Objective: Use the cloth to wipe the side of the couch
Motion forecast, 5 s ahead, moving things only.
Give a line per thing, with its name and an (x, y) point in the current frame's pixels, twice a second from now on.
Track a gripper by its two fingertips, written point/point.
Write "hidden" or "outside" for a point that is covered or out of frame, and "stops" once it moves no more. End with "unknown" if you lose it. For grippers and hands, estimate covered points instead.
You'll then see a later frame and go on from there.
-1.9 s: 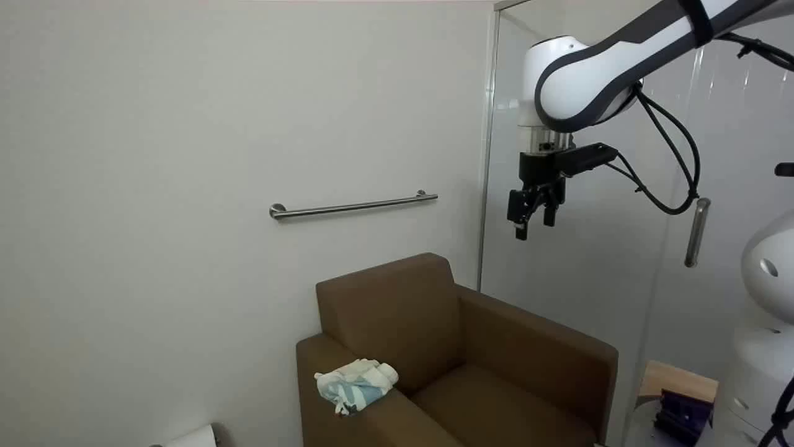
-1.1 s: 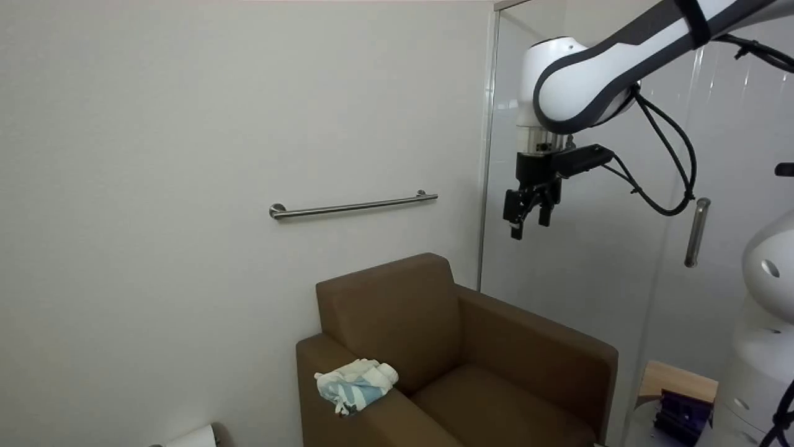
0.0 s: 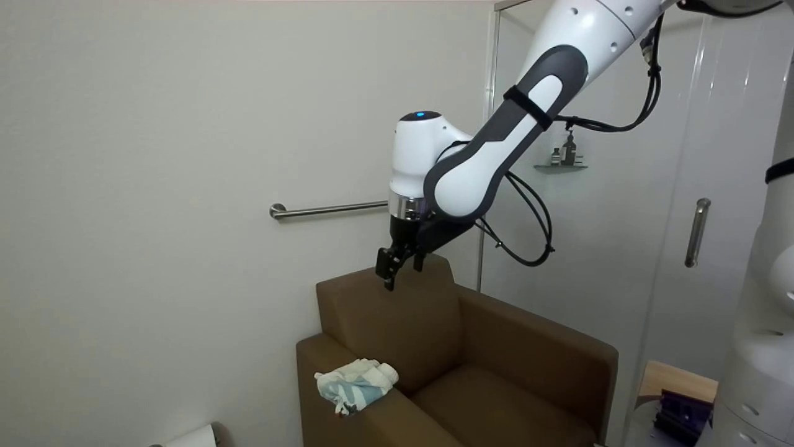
white and blue patterned cloth: (356, 385) (356, 385) (356, 385) (356, 385) (356, 385) (356, 385) (355, 387) (355, 387) (347, 393) (347, 396) (334, 380)
gripper: (417, 271)/(390, 288) (406, 273)/(380, 291) (384, 317)/(361, 336) (380, 319)/(357, 338) (375, 337)/(350, 356) (386, 363)/(363, 384) (384, 385)/(363, 405) (383, 388)/(373, 397) (369, 392)/(369, 393) (371, 387)/(369, 390) (361, 376)/(359, 379)

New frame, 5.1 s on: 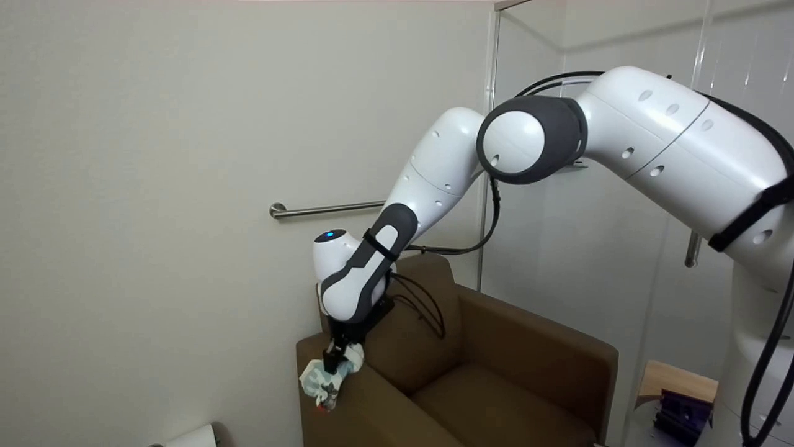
white and blue patterned cloth: (330, 375) (316, 382) (301, 388) (294, 390) (307, 416) (329, 433) (353, 437) hidden hidden hidden hidden
gripper: (352, 366)/(349, 368) (320, 362)/(318, 364) (315, 388)/(315, 390) (311, 360)/(310, 363) (321, 383)/(321, 386) (358, 407)/(358, 409) (367, 415)/(367, 418) outside outside outside outside

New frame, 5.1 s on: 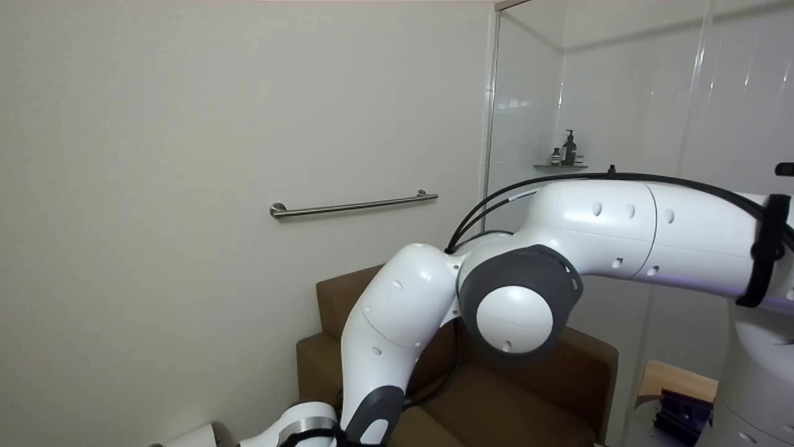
gripper: outside (369, 428)/(370, 430) (353, 406)/(353, 408) (364, 424)/(365, 426) outside outside outside outside outside (341, 440)/(342, 443) (360, 413)/(361, 415)

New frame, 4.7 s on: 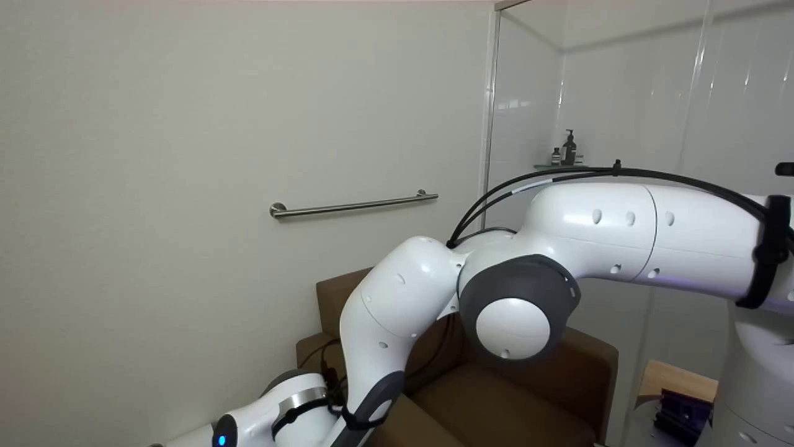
gripper: (352, 422)/(352, 425) (362, 413)/(363, 415) (375, 428)/(376, 431) outside outside outside (366, 425)/(366, 427) (396, 414)/(397, 417) outside outside outside

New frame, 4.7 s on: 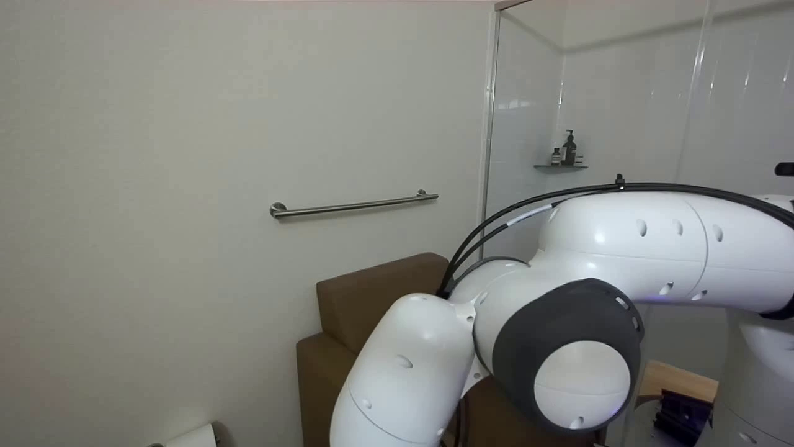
white and blue patterned cloth: hidden hidden (356, 399) (359, 395) (362, 393) (352, 392) (338, 392) (342, 386) (356, 374) stops
gripper: outside (370, 432)/(371, 435) (379, 381)/(378, 383) (397, 388)/(396, 390) (402, 395)/(395, 399) (401, 387)/(380, 400) (381, 375)/(350, 388) (392, 370)/(362, 381) (414, 357)/(386, 368) (409, 355)/(381, 366) (396, 347)/(368, 358)

